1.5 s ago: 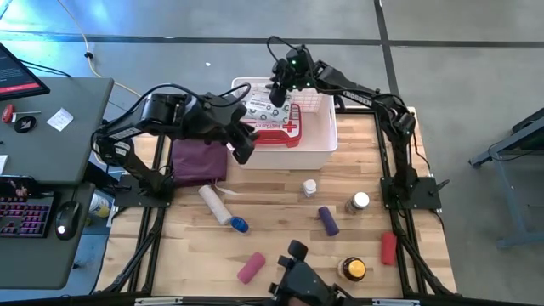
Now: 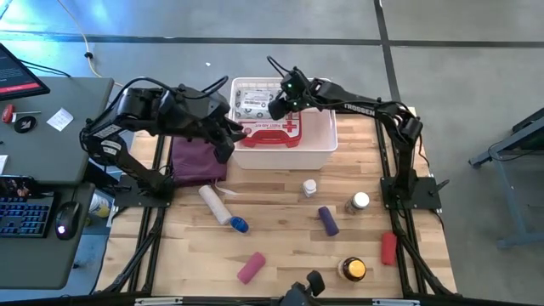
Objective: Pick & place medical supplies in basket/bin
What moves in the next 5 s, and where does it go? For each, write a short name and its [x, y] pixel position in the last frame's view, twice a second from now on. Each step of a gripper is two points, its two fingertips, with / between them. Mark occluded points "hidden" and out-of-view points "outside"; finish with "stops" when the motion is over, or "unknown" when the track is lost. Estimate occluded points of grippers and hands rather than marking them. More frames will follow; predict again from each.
robot's left gripper: [243, 128]/[247, 136] [243, 131]/[247, 140] [234, 150]/[235, 160] [229, 155]/[228, 166] [227, 176]/[224, 187] [229, 188]/[229, 200] [242, 192]/[241, 214] [241, 201]/[241, 216] [244, 199]/[242, 215] [243, 201]/[236, 225] [236, 208]/[230, 230]
robot's right gripper: [277, 107]/[281, 105] [285, 99]/[288, 97] [280, 114]/[287, 108] [272, 157]/[279, 148] [290, 192]/[296, 184] [311, 208]/[316, 197] [310, 203]/[315, 190] [314, 213]/[318, 200] stops

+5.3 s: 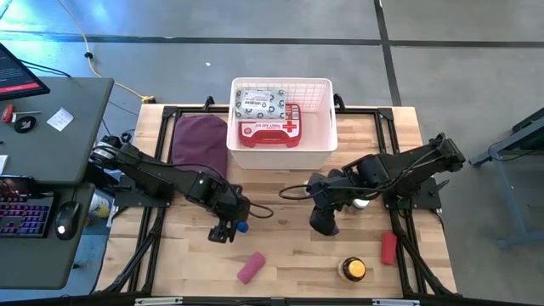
small bottle with blue cap: [239, 224] [239, 224] [240, 226] [241, 227] [246, 227] [253, 227] [272, 207] [288, 148] [274, 120] [273, 129] [268, 128]
robot's left gripper: [239, 212]/[232, 234] [242, 212]/[233, 233] [243, 211]/[235, 232] [242, 216]/[235, 233] [245, 223]/[240, 235] [251, 223]/[247, 235] [271, 203]/[269, 217] [287, 143]/[290, 156] [262, 117]/[265, 128] [267, 125]/[266, 135] [262, 127]/[263, 137]
robot's right gripper: [313, 217]/[318, 204] [312, 216]/[318, 203] [311, 214]/[317, 201] [311, 214]/[317, 201] [310, 213]/[316, 200] [310, 213]/[316, 200] [315, 208]/[321, 197] [331, 185]/[334, 176] [331, 165]/[335, 156] [330, 141]/[335, 134] [329, 138]/[334, 132]

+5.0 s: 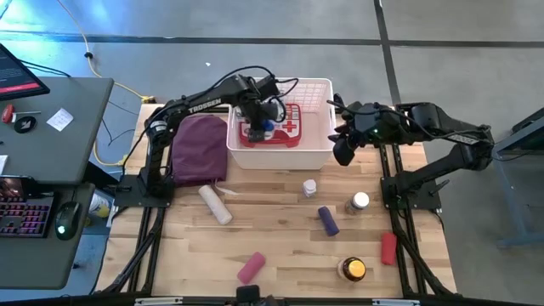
small bottle with blue cap: [268, 128] [302, 118] [295, 123] [271, 132] [262, 142] hidden hidden [253, 154] [253, 154] hidden hidden
robot's left gripper: [262, 127]/[263, 137] [298, 114]/[299, 125] [298, 115]/[300, 125] [256, 134]/[258, 144] [253, 139]/[254, 150] [250, 137]/[252, 153] [261, 127]/[263, 139] [265, 118]/[268, 126] [273, 136]/[276, 145] [280, 174]/[285, 184] [295, 174]/[299, 183]
robot's right gripper: [329, 138]/[334, 132] [329, 143]/[333, 137] [329, 142]/[333, 136] [329, 139]/[334, 133] [331, 143]/[335, 136] [331, 143]/[335, 136] [331, 142]/[335, 135] [345, 164]/[350, 158] [344, 168]/[349, 159] [348, 181]/[351, 173] [352, 184]/[355, 176]

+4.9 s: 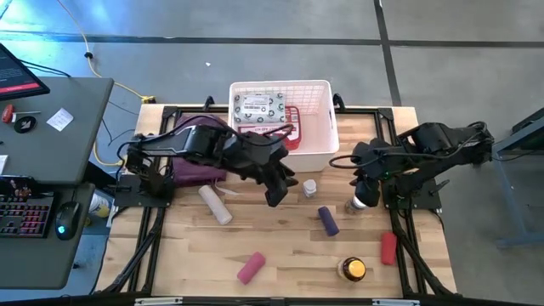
clear bottle with white cap: [357, 203] [357, 203] [357, 203] [357, 203] [357, 203] [357, 204] [357, 206] [358, 208] [359, 210] [358, 213] [358, 215]
robot's left gripper: [293, 174]/[298, 184] [295, 163]/[300, 172] [301, 155]/[305, 164] [294, 138]/[298, 148] [282, 133]/[286, 143] [278, 118]/[283, 127] [273, 108]/[277, 117] [264, 126]/[269, 134] [272, 120]/[276, 130] [253, 141]/[255, 151] [253, 145]/[254, 155]
robot's right gripper: [352, 184]/[354, 176] [351, 182]/[354, 174] [355, 190]/[357, 183] [356, 210]/[359, 203] [358, 212]/[364, 197] [356, 209]/[364, 194] [351, 206]/[359, 193] [348, 204]/[352, 196] [349, 209]/[353, 203] [350, 208]/[361, 195] [351, 217]/[363, 206]

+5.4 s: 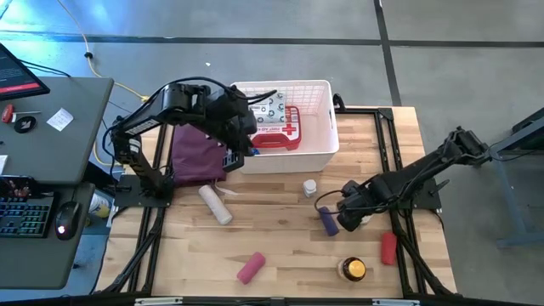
clear bottle with white cap: [360, 218] [361, 220] [363, 223] [365, 226] [363, 227] [362, 228] [342, 211] [293, 164] [266, 139] [264, 143] [263, 150]
robot's left gripper: [252, 146]/[253, 156] [250, 146]/[252, 156] [249, 147]/[251, 157] [246, 155]/[248, 165] [246, 158]/[247, 169] [245, 161]/[247, 171] [239, 157]/[240, 167] [219, 137]/[221, 147] [218, 139]/[220, 150] stops
robot's right gripper: [352, 219]/[362, 209] [358, 218]/[360, 215] [360, 220]/[368, 208] [370, 230]/[376, 213] [366, 232]/[371, 215] [367, 232]/[373, 218] [354, 226]/[359, 214] [299, 166]/[304, 153] [263, 132]/[272, 125] [270, 152]/[280, 146] [257, 155]/[268, 151]

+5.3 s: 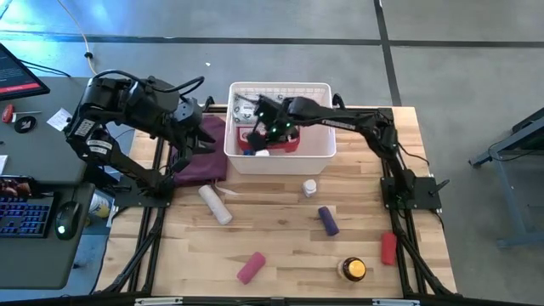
robot's left gripper: [215, 141]/[216, 152] [215, 138]/[216, 149] [218, 132]/[222, 141] [246, 143]/[251, 151] [278, 177]/[282, 187] [279, 198]/[281, 209] [293, 208]/[293, 220] [302, 202]/[301, 215] [280, 192]/[283, 204] stops
robot's right gripper: [257, 149]/[269, 146] [282, 150]/[291, 143] [335, 221]/[335, 204] [362, 274]/[357, 255] [360, 275]/[355, 257] [354, 278]/[351, 257] [355, 277]/[353, 256] [354, 272]/[353, 251] [356, 273]/[356, 252] [361, 274]/[361, 254] [362, 280]/[360, 259]

